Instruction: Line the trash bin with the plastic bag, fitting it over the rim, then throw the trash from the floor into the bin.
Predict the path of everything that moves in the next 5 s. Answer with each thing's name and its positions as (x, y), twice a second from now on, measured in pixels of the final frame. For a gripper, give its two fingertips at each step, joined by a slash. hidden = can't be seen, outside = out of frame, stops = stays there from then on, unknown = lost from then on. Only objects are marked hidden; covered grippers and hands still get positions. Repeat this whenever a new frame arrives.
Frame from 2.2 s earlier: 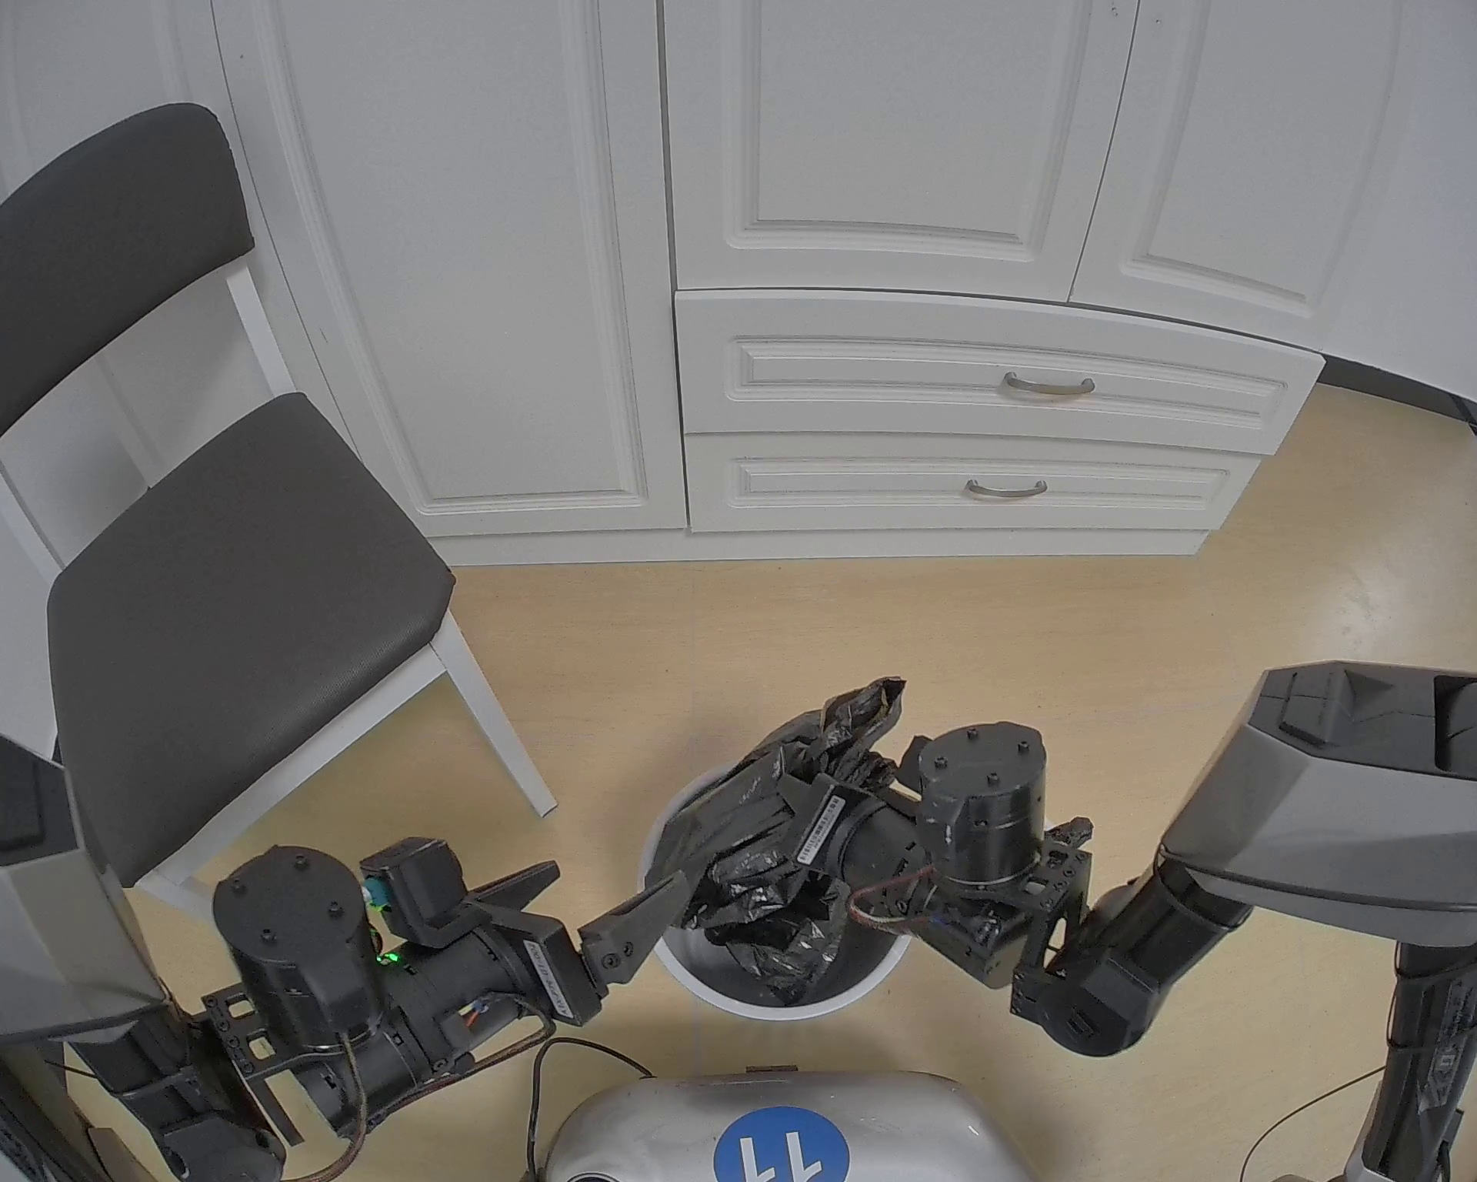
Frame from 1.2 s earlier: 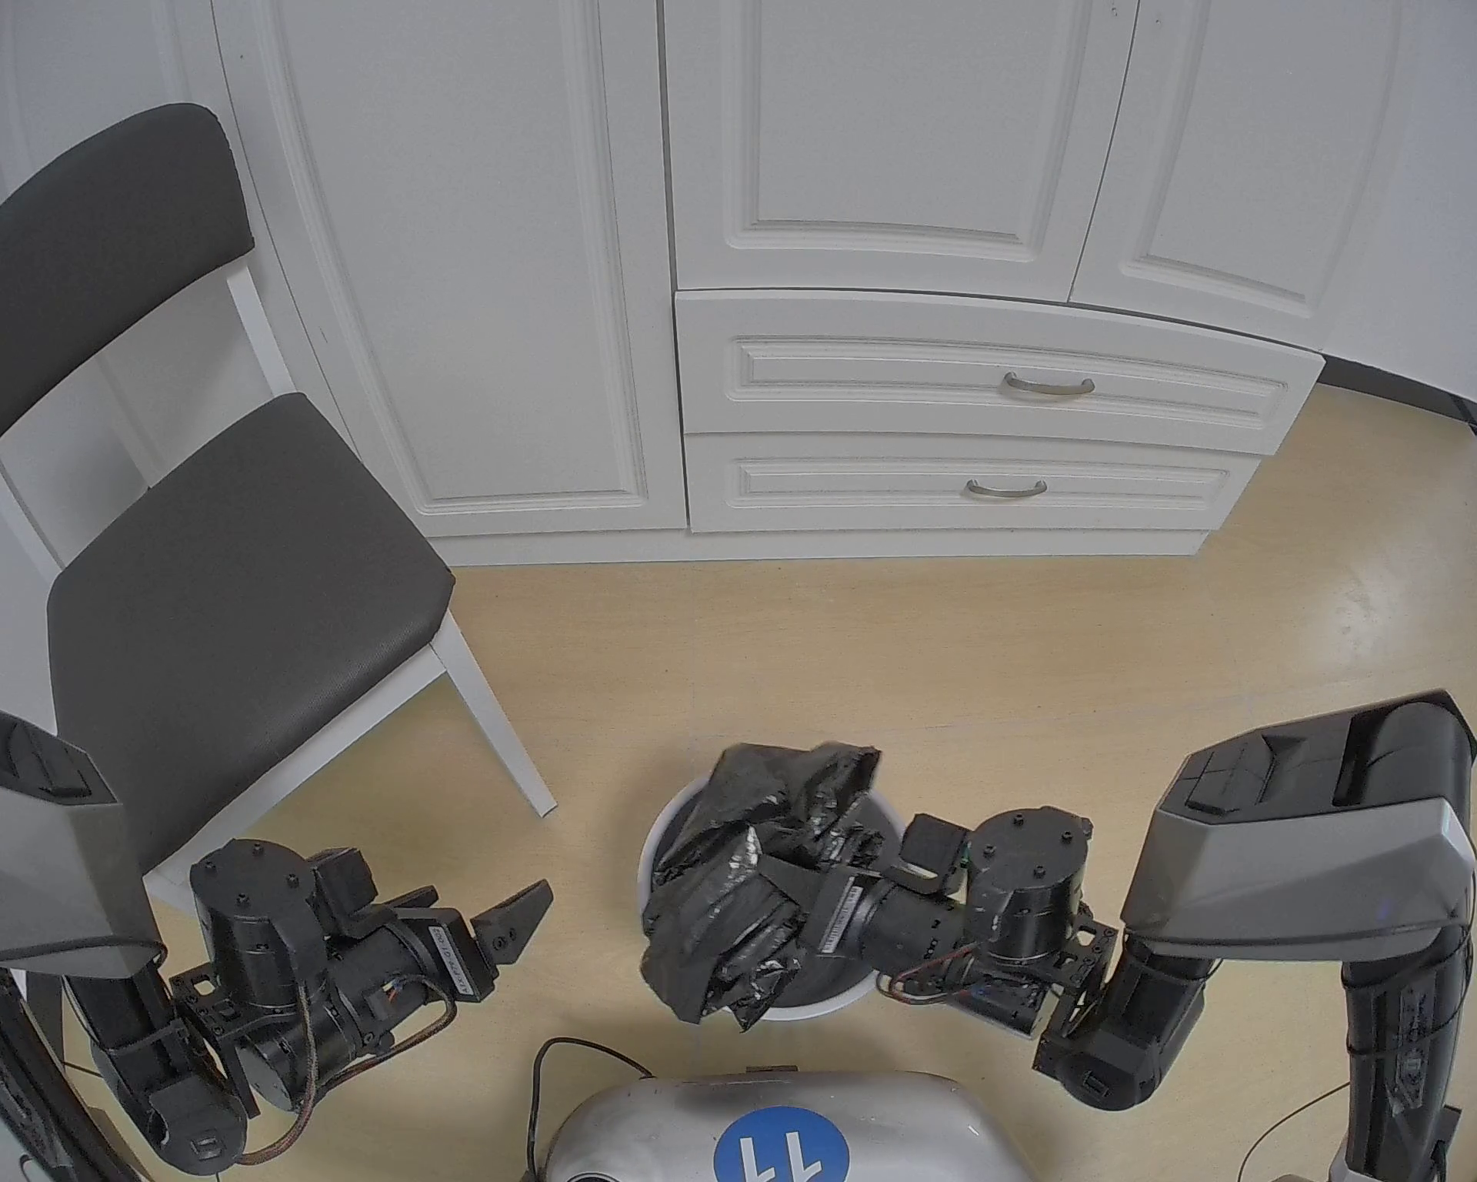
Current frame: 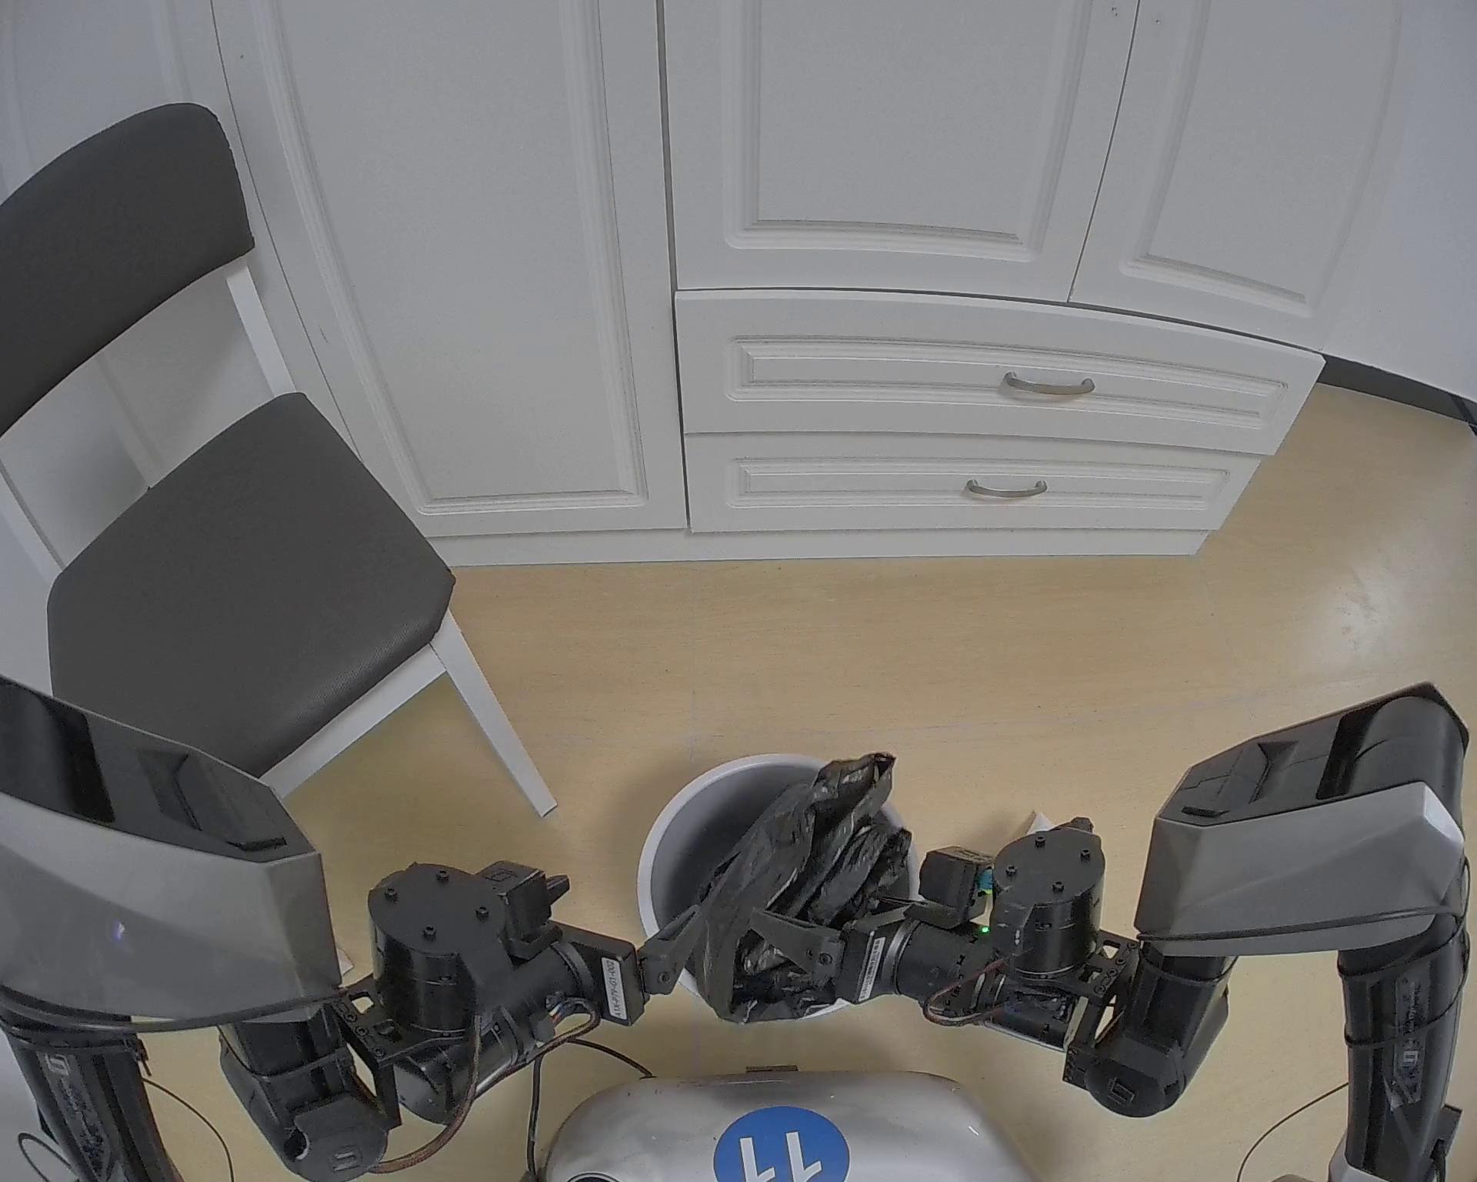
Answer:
black plastic bag: (794, 891) (778, 868) (778, 873) (778, 873) (779, 870) (779, 867) (780, 863) (780, 862) (779, 869) (781, 875) (791, 879)
robot's left gripper: (566, 884)/(693, 913) (628, 856)/(754, 905) (635, 859)/(749, 916) (542, 820)/(649, 860) (542, 798)/(645, 840) (523, 792)/(626, 832) (530, 793)/(632, 832) (576, 748)/(679, 786) (670, 733)/(769, 775) (688, 731)/(768, 762) (692, 763)/(697, 765)
robot's right gripper: (758, 917)/(845, 898) (753, 911)/(848, 879) (854, 887)/(950, 843) (885, 874)/(984, 839) (848, 837)/(951, 817) (831, 829)/(931, 811) (842, 813)/(910, 800) (867, 798)/(872, 796) (860, 823)/(865, 822) (878, 837)/(883, 835) (936, 832)/(942, 831)

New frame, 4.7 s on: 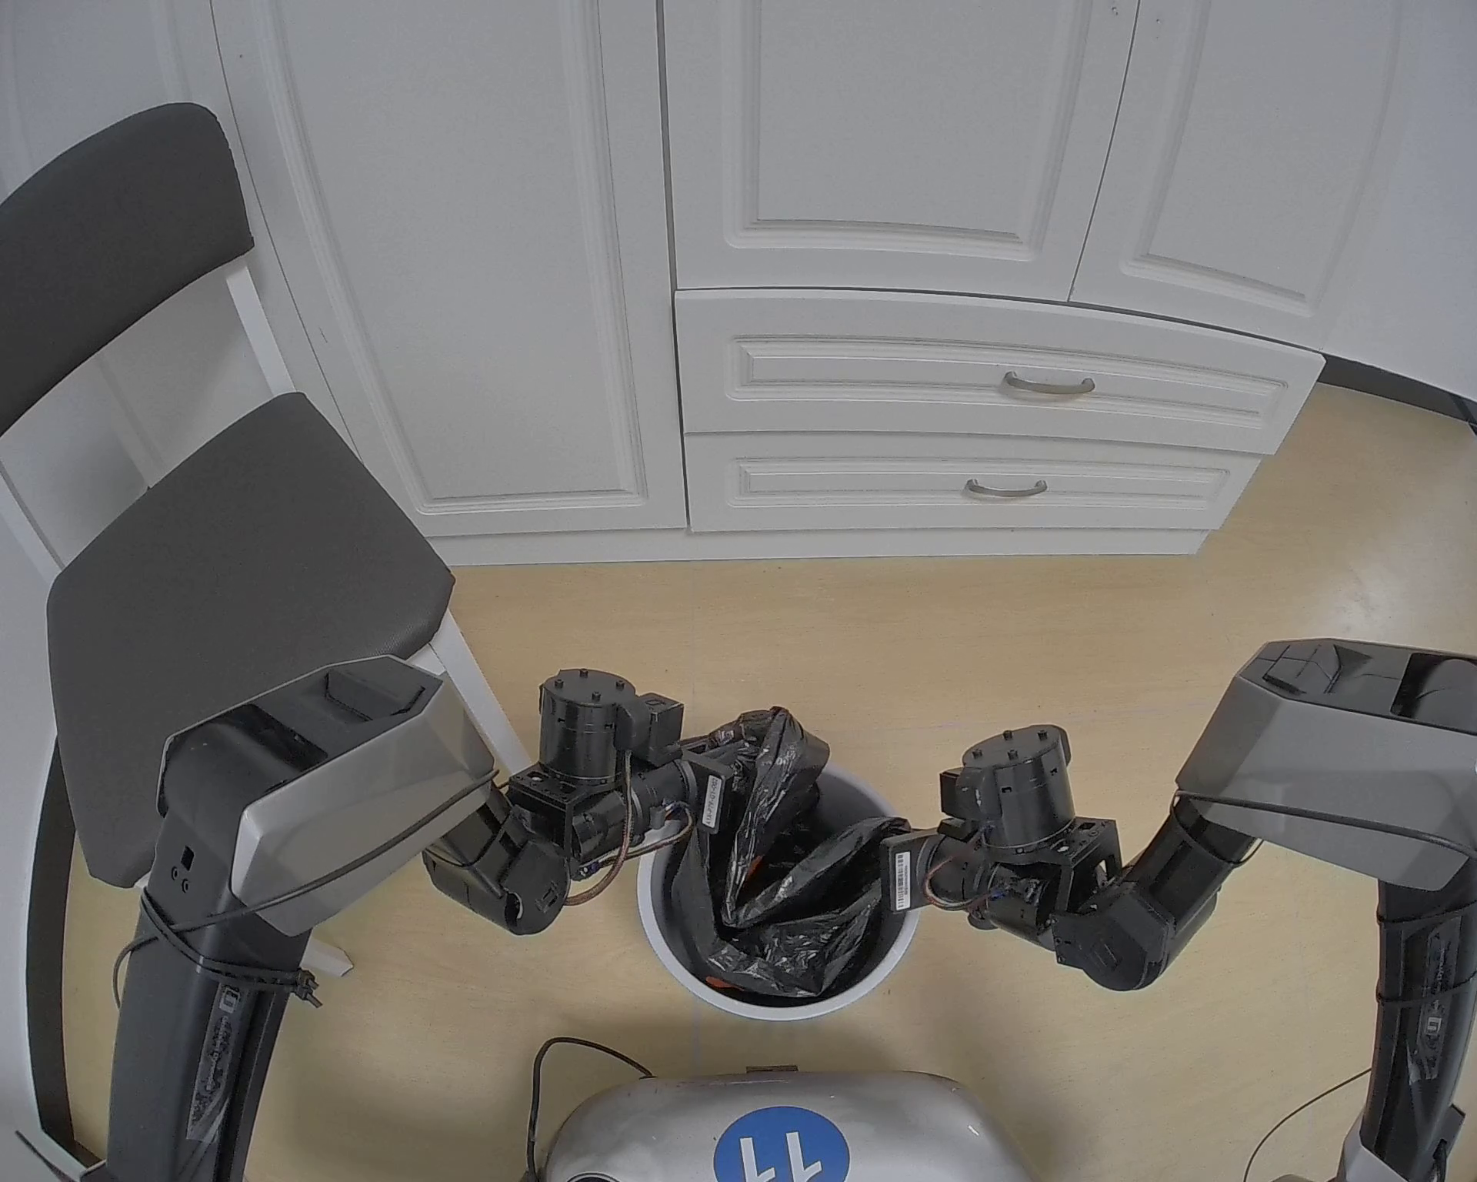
black plastic bag: (782, 875) (796, 882) (798, 870) (794, 907) (791, 920) stops
robot's left gripper: (716, 741)/(732, 747) (666, 781)/(671, 783) (618, 873)/(623, 876) (618, 890)/(624, 893) (617, 895)/(622, 898) (617, 865)/(622, 868) (593, 891)/(598, 894) (599, 929)/(604, 933) (633, 870)/(638, 874) (618, 880)/(624, 884) (618, 877)/(623, 881)
robot's right gripper: (893, 837)/(899, 836) (971, 818)/(976, 817) (1024, 769)/(1029, 769) (1019, 829)/(1024, 829) (1020, 905)/(1024, 903) (981, 919)/(986, 917) (1024, 924)/(1029, 921) (1034, 950)/(1038, 947) (1003, 946)/(1007, 943) (973, 986)/(1058, 921) (966, 909)/(1050, 832)

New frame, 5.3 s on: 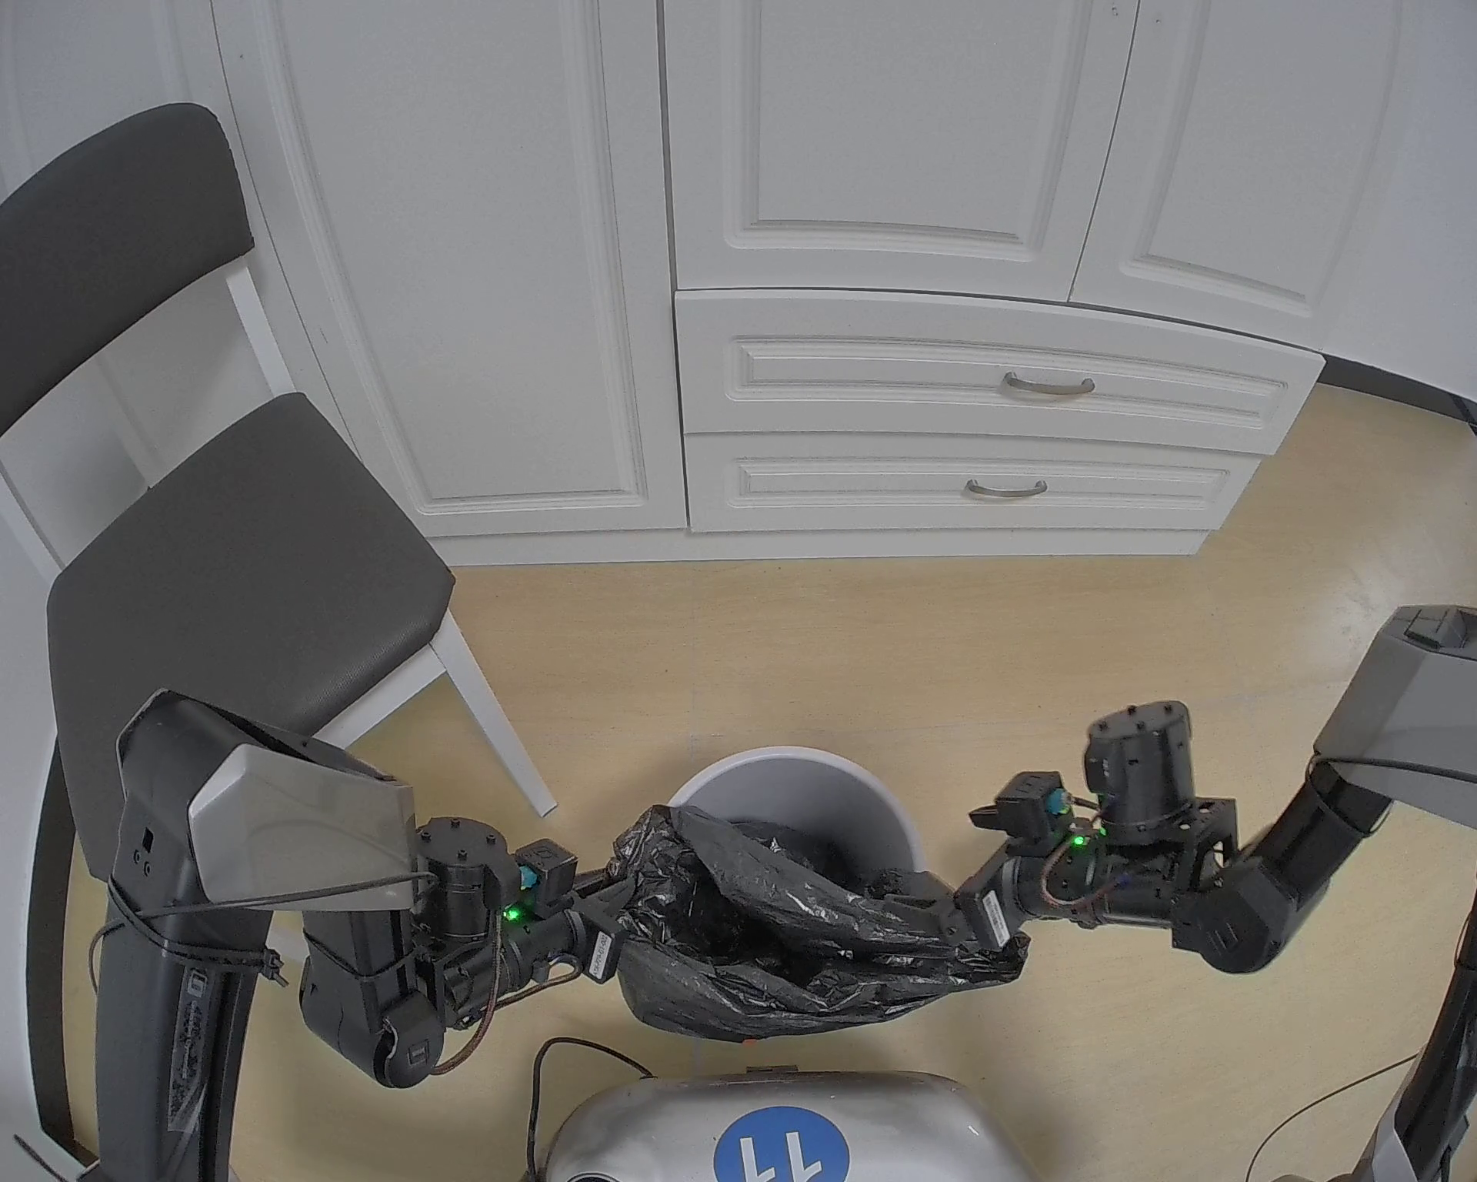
black plastic bag: (796, 926) (796, 930) (797, 928) (800, 904) (803, 880) (804, 862) (796, 865) (787, 868) (787, 867) (800, 857) (805, 853)
robot's left gripper: (615, 875)/(630, 884) (574, 857)/(670, 914) (570, 859)/(667, 915) (571, 850)/(668, 905) (569, 827)/(671, 873) (556, 828)/(661, 878) (572, 767)/(679, 813) (555, 742)/(657, 777) (530, 725)/(631, 755) (586, 705)/(689, 736) (571, 715)/(669, 740)
robot's right gripper: (893, 899)/(972, 819) (799, 885)/(866, 794) (818, 880)/(841, 849) (842, 754)/(846, 751) (832, 711)/(839, 707) (803, 712)/(897, 669) (897, 725)/(995, 698) (927, 841)/(1020, 803) (937, 801)/(1032, 769) (954, 761)/(1047, 741) (957, 760)/(1046, 747)

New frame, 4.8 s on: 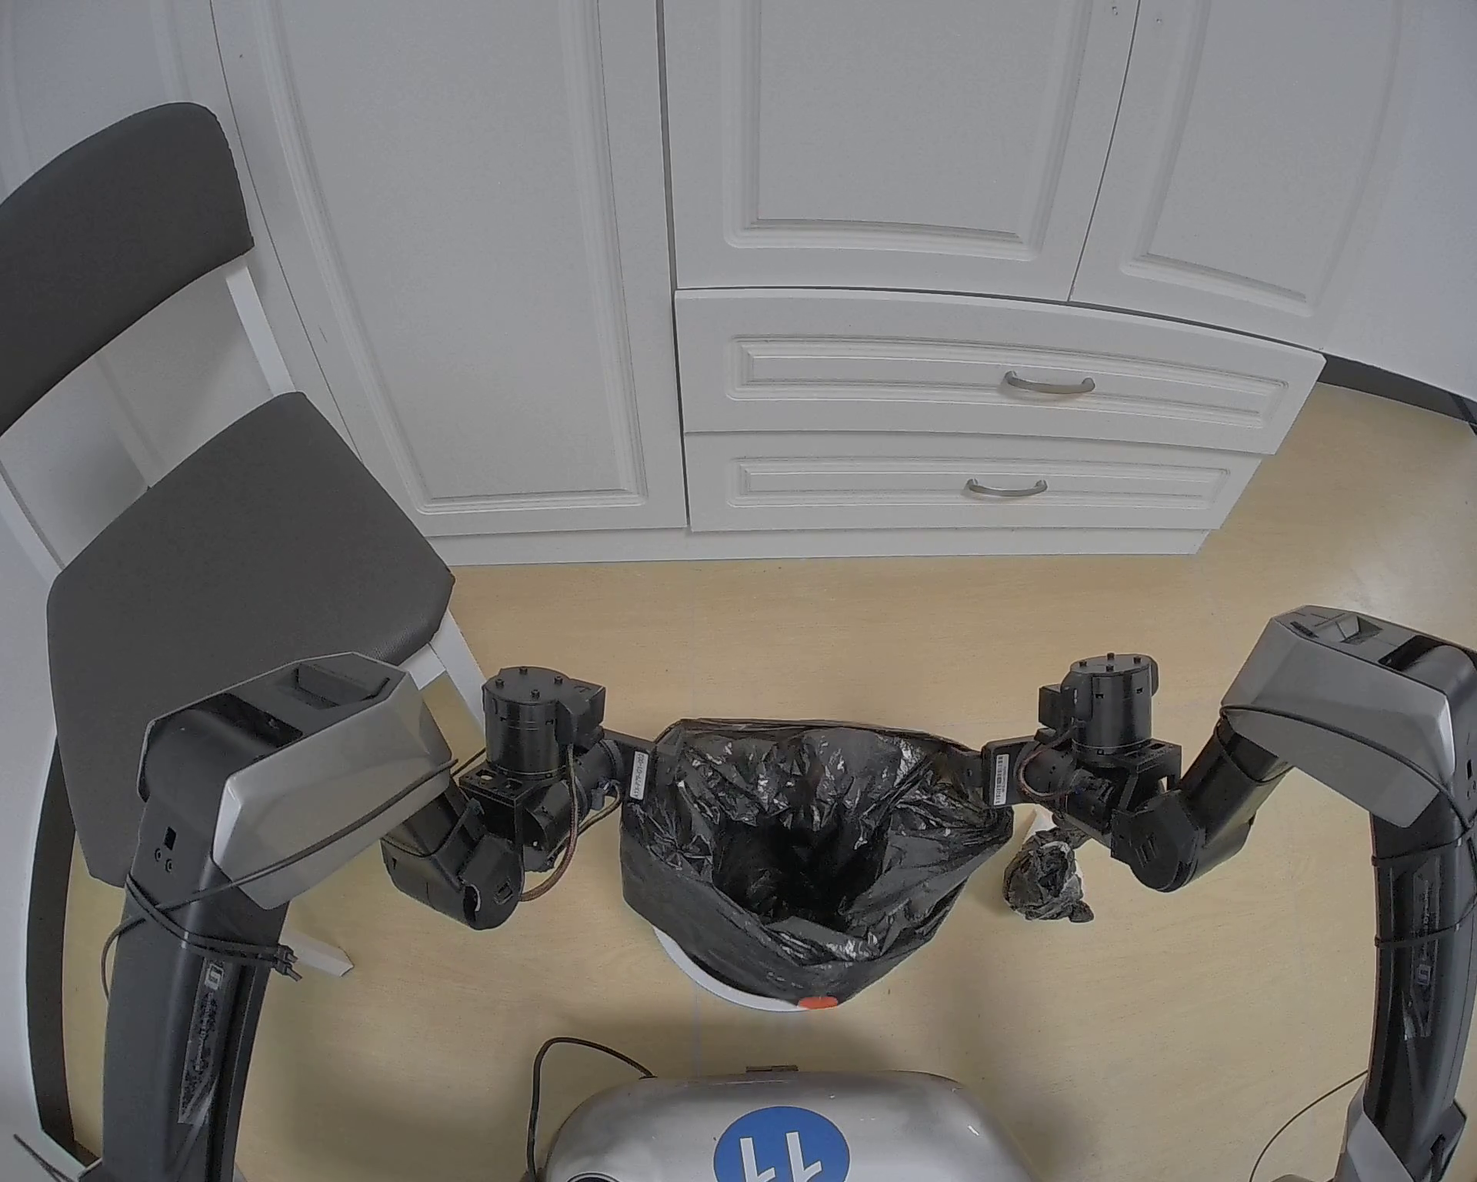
black plastic bag: (808, 852) (801, 855) (794, 858) (793, 859) (794, 859) (792, 840) (786, 819) (782, 806) (782, 806) (780, 802) (780, 782)
round light grey trash bin: (785, 877) (785, 877) (785, 877) (785, 877) (785, 877) (785, 863) (791, 842) (796, 829) (796, 829) (797, 826) (800, 811)
robot's left gripper: (576, 702)/(676, 729) (565, 732)/(661, 757) (558, 717)/(657, 742) (549, 724)/(651, 751) (549, 727)/(653, 755) (555, 732)/(662, 761) (548, 728)/(657, 754) (543, 716)/(653, 741) (514, 742)/(626, 766) (472, 760)/(588, 785) (459, 756)/(575, 778)
robot's right gripper: (956, 749)/(1047, 736) (955, 780)/(1042, 766) (952, 772)/(1046, 753) (971, 917)/(1050, 842) (936, 978)/(1003, 899) (906, 904)/(982, 849) (920, 797)/(1001, 781) (933, 737)/(1014, 743) (961, 822)/(1049, 780) (890, 952)/(972, 892) (929, 811)/(1016, 793)

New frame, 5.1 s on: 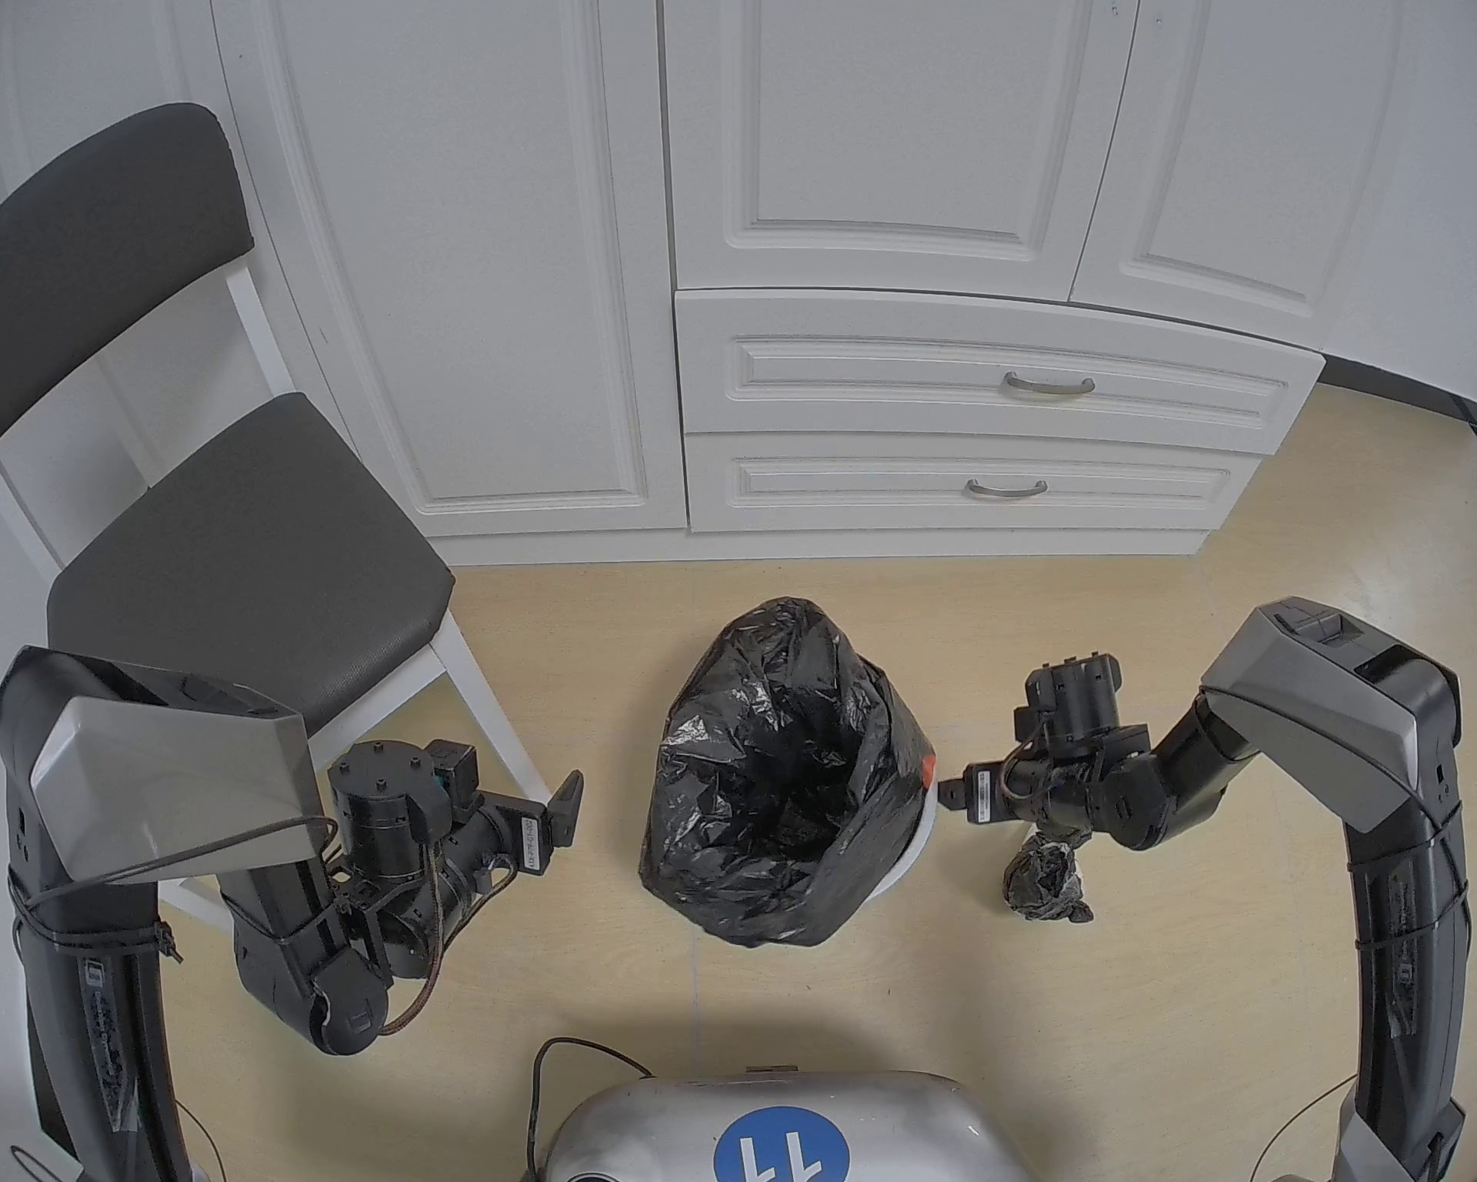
black plastic bag: (780, 778) (784, 773) (788, 768) (792, 764) (794, 762) (819, 748) (819, 757) (817, 765) stops
robot's left gripper: (458, 753)/(573, 775) (442, 739)/(558, 758) (438, 737)/(554, 754) (440, 739)/(556, 757) (438, 740)/(555, 758) (432, 741)/(549, 758) (443, 743)/(561, 761) stops
robot's right gripper: (937, 787)/(1024, 777) (970, 733)/(1057, 738) (896, 672)/(1002, 669) (856, 719)/(962, 709) (907, 741)/(916, 740) (978, 727)/(983, 726) (992, 772)/(997, 771) (962, 796)/(1028, 774) (882, 718)/(991, 690) (820, 819)/(922, 775) (797, 892)/(895, 827)

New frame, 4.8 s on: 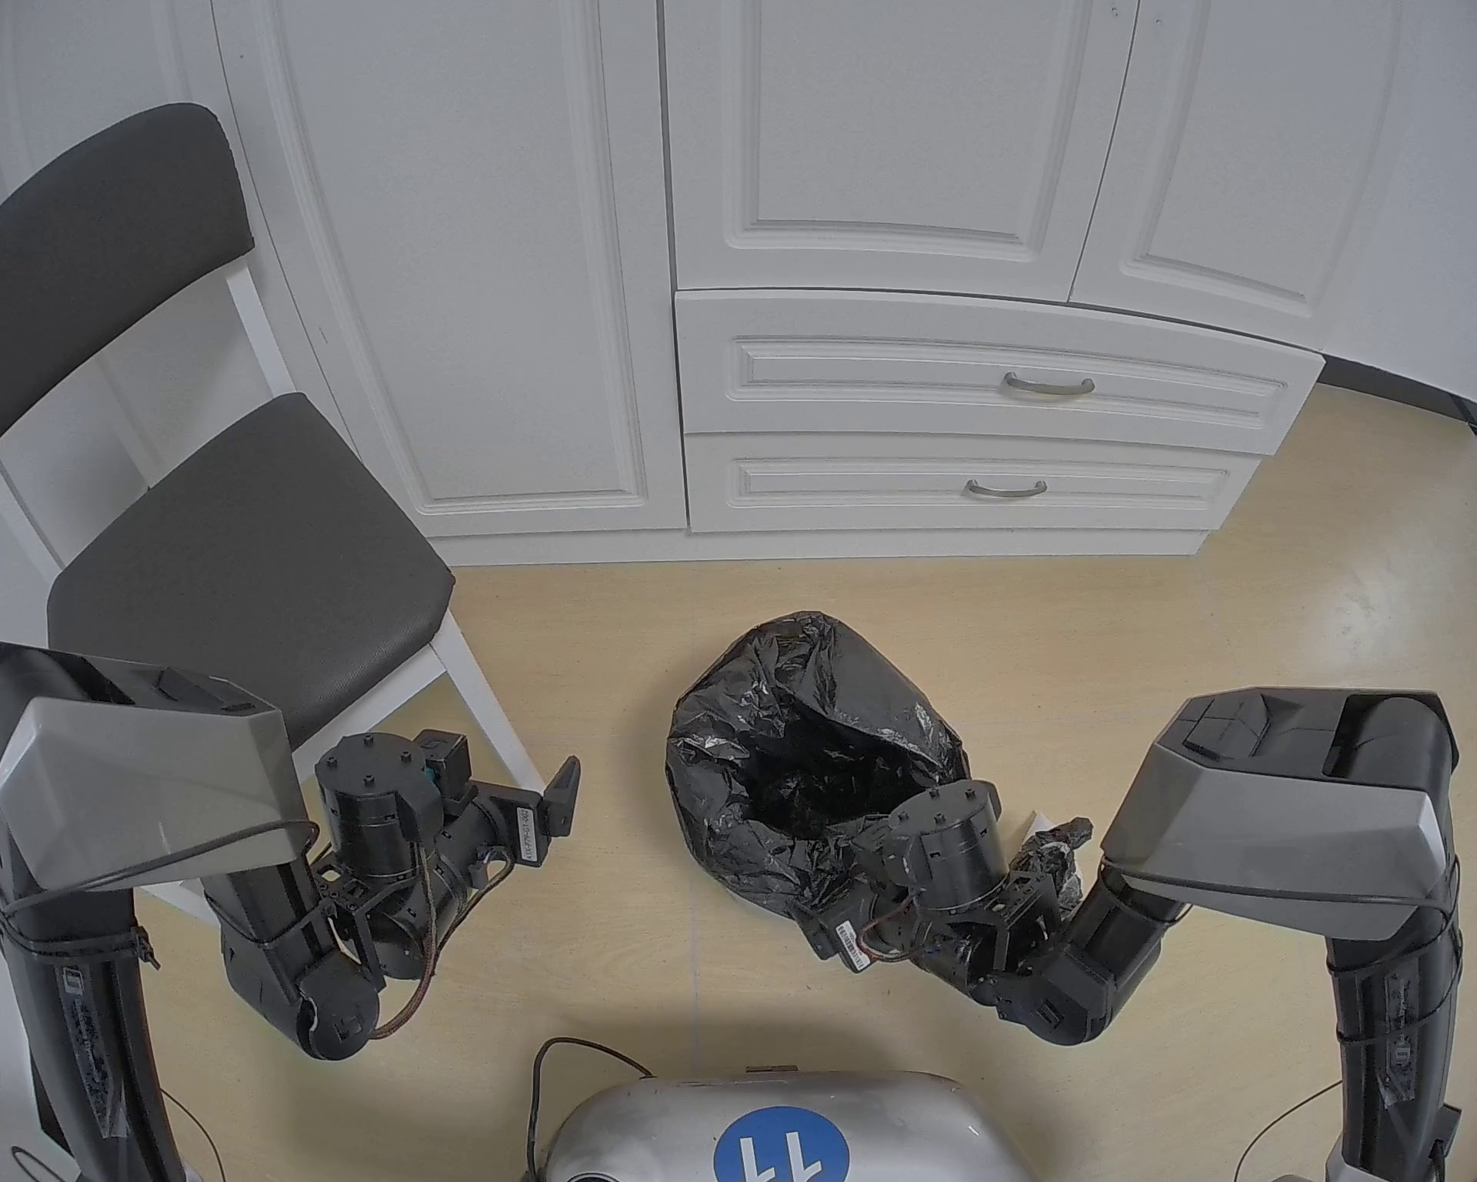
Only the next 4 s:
robot's left gripper: (451, 743)/(570, 763) (449, 744)/(568, 762) (452, 744)/(570, 762) (451, 746)/(570, 764) (494, 705)/(615, 722) (597, 716)/(713, 743) (608, 750)/(723, 780) (618, 759)/(732, 791) (620, 766)/(734, 798)
robot's right gripper: (803, 903)/(898, 837) (828, 770)/(933, 725) (890, 708)/(986, 687) (916, 663)/(1010, 658) (883, 688)/(983, 676) (876, 827)/(977, 791) (908, 925)/(1005, 858) (928, 925)/(1016, 866) (950, 921)/(1036, 874)

